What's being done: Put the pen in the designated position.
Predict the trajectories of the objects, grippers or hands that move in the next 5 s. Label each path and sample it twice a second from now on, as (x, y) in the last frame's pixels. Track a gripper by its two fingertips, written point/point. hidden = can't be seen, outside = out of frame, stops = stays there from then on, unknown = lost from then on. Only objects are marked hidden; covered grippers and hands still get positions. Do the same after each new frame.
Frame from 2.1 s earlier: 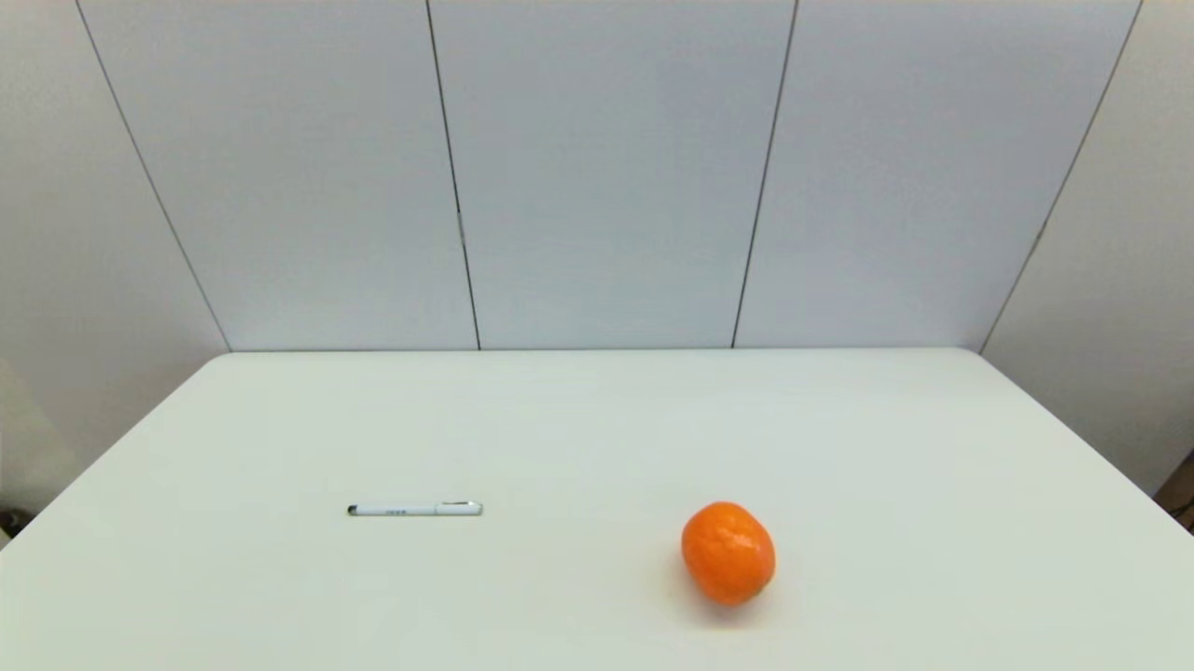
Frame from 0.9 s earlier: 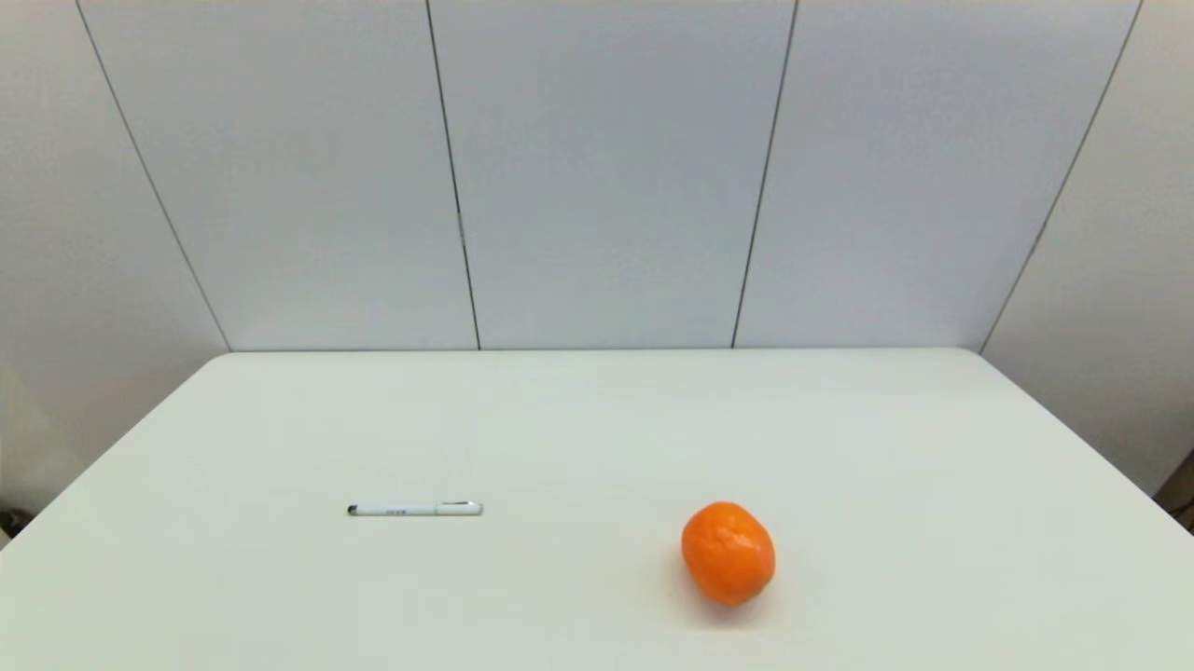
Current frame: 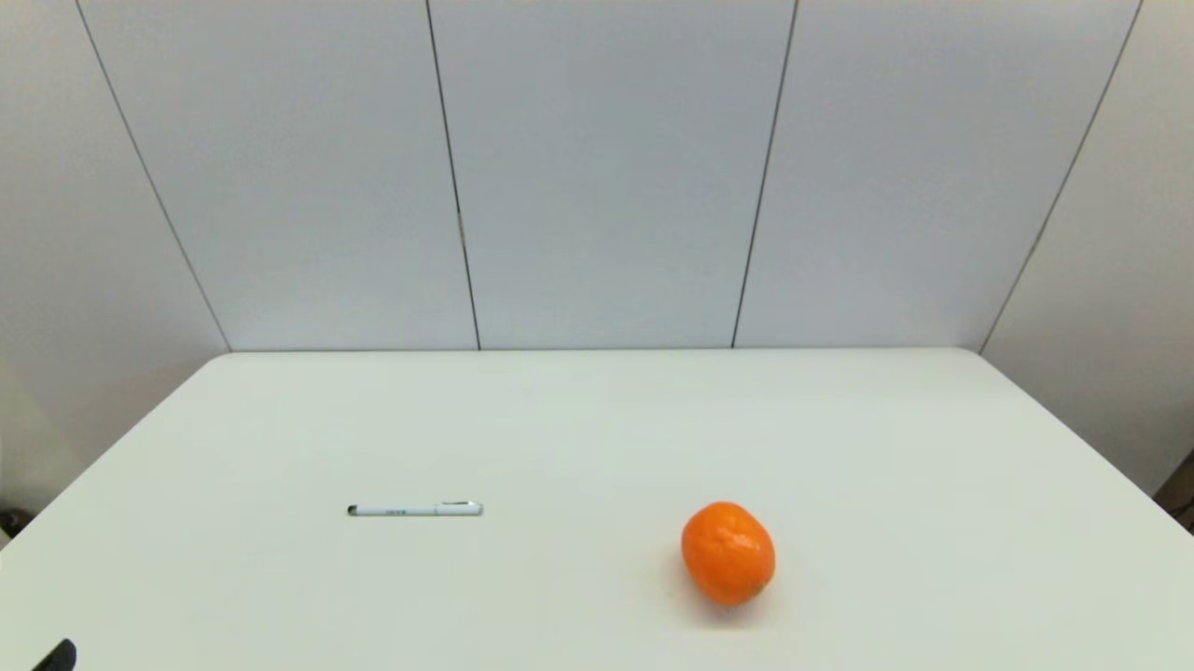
robot's left gripper: outside/(69, 651) outside/(63, 469) (113, 371)/(223, 427) (290, 353)/(347, 435) (374, 395)/(400, 488) (422, 423)/(428, 517) (434, 445)/(433, 529) (423, 439)/(423, 518) (424, 483)/(414, 568) stops

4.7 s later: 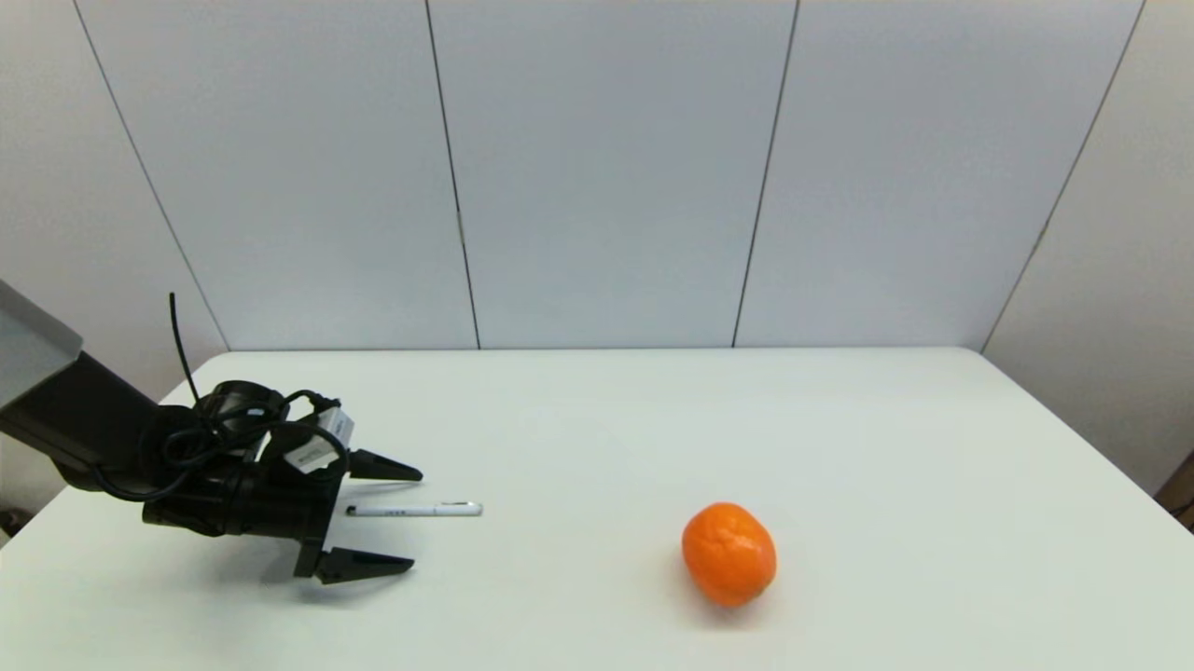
white pen: (414, 509) (414, 509) (414, 509) (416, 517) (416, 520) (424, 515) (437, 498) (493, 453) (555, 429) (626, 404) (645, 420)
robot's left gripper: (427, 479)/(418, 561) (429, 485)/(419, 567) (427, 497)/(421, 551) (425, 522)/(424, 526) (427, 522)/(426, 526) (433, 515)/(433, 519) (446, 501)/(445, 505) (500, 454)/(499, 457) (561, 427)/(561, 431) (637, 402)/(637, 405) (663, 413)/(663, 416)

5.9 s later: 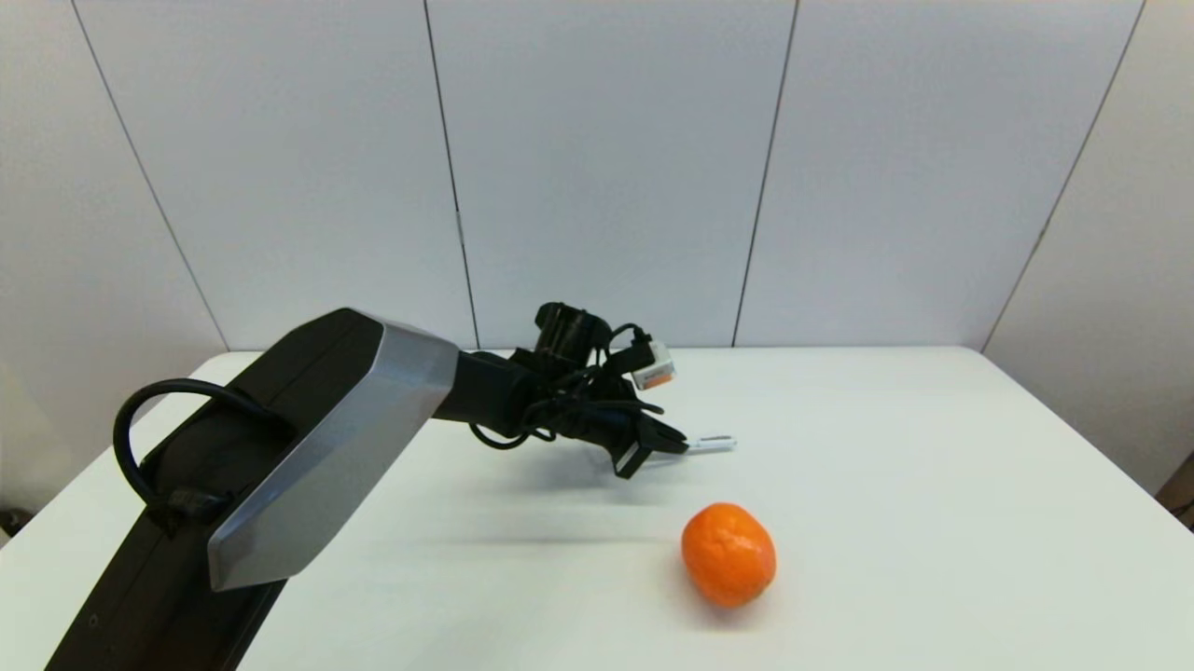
robot's left gripper: (692, 440)/(693, 442) (699, 447)/(701, 450) (700, 452)/(701, 454) (701, 456)/(701, 459) (693, 442)/(708, 478) (684, 412)/(707, 465) (667, 332)/(705, 395) (540, 207)/(607, 267) (200, 218)/(309, 265) (27, 364)/(165, 392) outside/(139, 540)

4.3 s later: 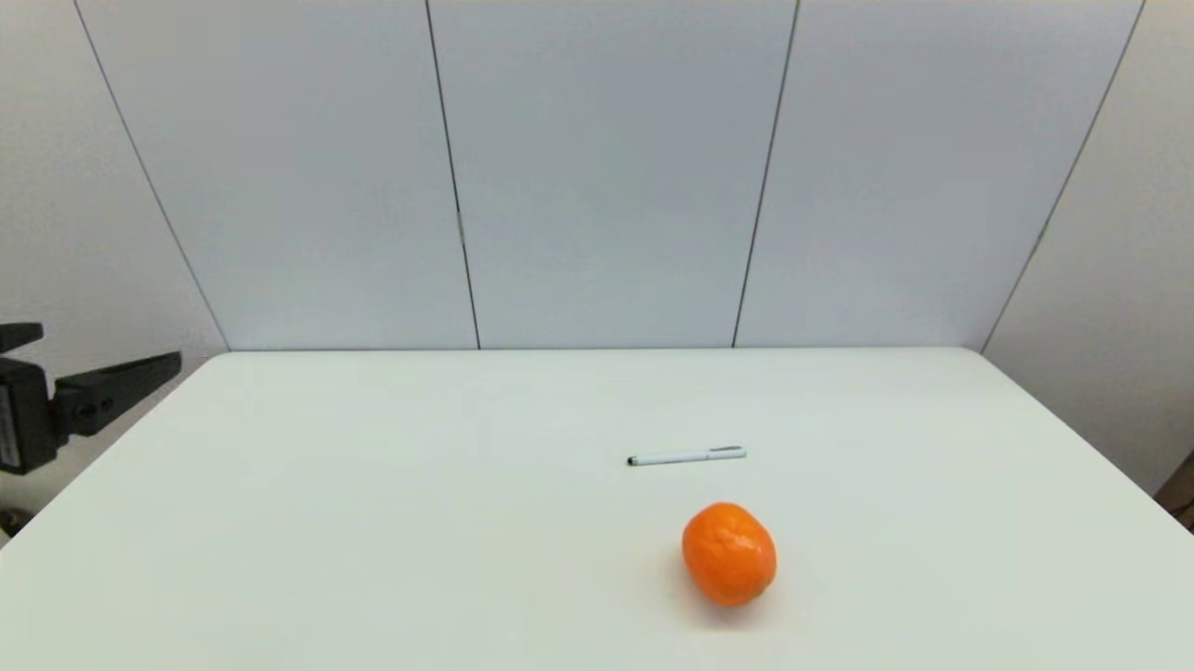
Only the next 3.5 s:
robot's left gripper: (54, 326)/(187, 356) (5, 465)/(148, 490) outside/(130, 628) outside outside outside stops

